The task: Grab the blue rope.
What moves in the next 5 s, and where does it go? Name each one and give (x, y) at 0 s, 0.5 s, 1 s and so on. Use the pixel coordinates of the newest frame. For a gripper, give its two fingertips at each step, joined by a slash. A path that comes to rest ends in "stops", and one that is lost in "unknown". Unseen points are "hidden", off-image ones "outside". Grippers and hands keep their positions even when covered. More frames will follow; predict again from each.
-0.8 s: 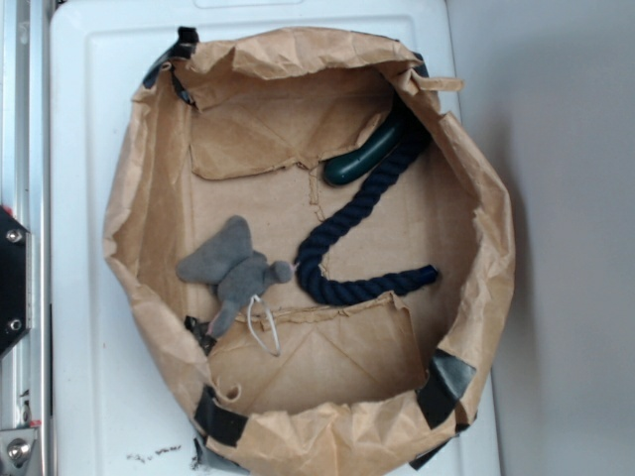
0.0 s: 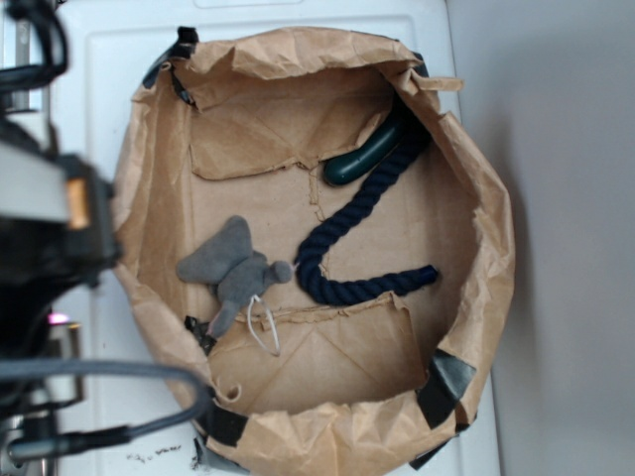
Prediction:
black robot gripper: outside (166, 251)/(238, 243) (299, 244)/(357, 217) (302, 242)/(360, 215) (296, 253)/(352, 222) (298, 257)/(351, 225) (310, 252)/(360, 221) (318, 248)/(366, 219) (321, 248)/(367, 220) (322, 240)/(352, 222) (309, 230)/(331, 217)

